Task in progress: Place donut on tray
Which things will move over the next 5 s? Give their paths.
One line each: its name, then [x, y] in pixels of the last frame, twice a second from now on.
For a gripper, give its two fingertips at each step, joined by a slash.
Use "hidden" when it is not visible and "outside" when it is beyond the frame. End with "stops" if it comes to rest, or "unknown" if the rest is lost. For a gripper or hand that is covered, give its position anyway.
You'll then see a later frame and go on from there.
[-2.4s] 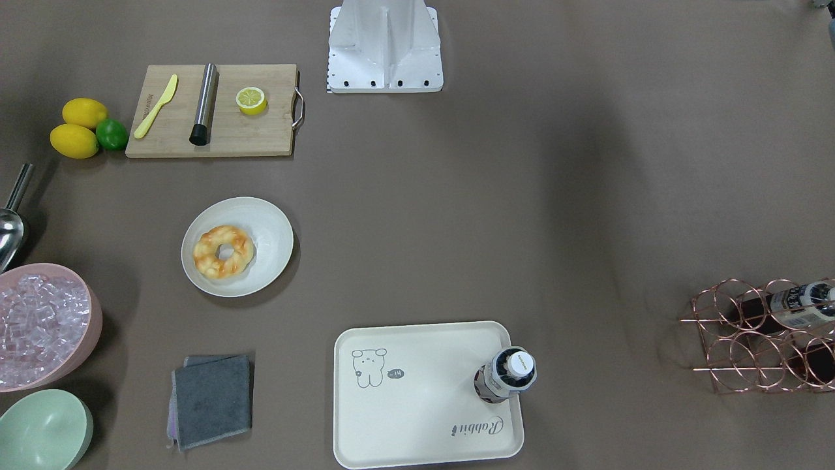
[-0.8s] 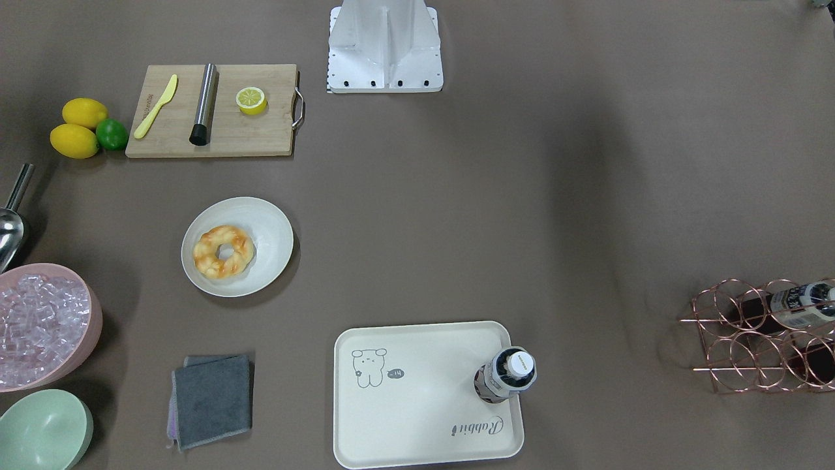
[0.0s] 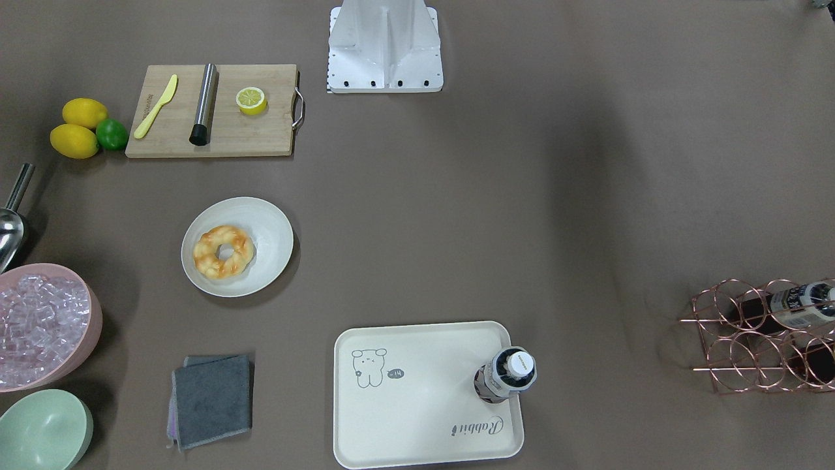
white plate with donut: [237, 247] [237, 247] [237, 247] [237, 247] [237, 247] [237, 247] [237, 247] [237, 243] [237, 240] [238, 237] [263, 282]
robot gripper: outside outside outside [208, 225]/[200, 233] [212, 229]/[204, 237] [208, 227]/[201, 234] [203, 222]/[196, 230] [201, 221]/[195, 229] [201, 219]/[194, 227] [200, 219]/[193, 227] [219, 263]/[213, 269]

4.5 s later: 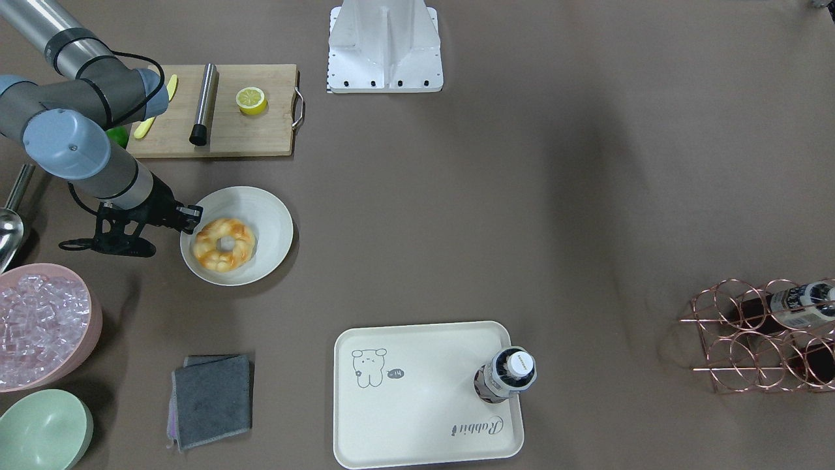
white plate with donut: [237, 236] [263, 281] [288, 326] [326, 359] [385, 371] [396, 372] [406, 373] [402, 380] [398, 386] stops
robot gripper: [200, 218]/[193, 226] [219, 262]/[212, 268] [238, 306]/[232, 311] [276, 338]/[269, 342] [346, 349]/[338, 353] [361, 349]/[353, 353] [376, 349]/[368, 354] [375, 354]/[366, 358] [374, 360]/[362, 363] [334, 345]/[325, 349] [196, 293]/[190, 302]

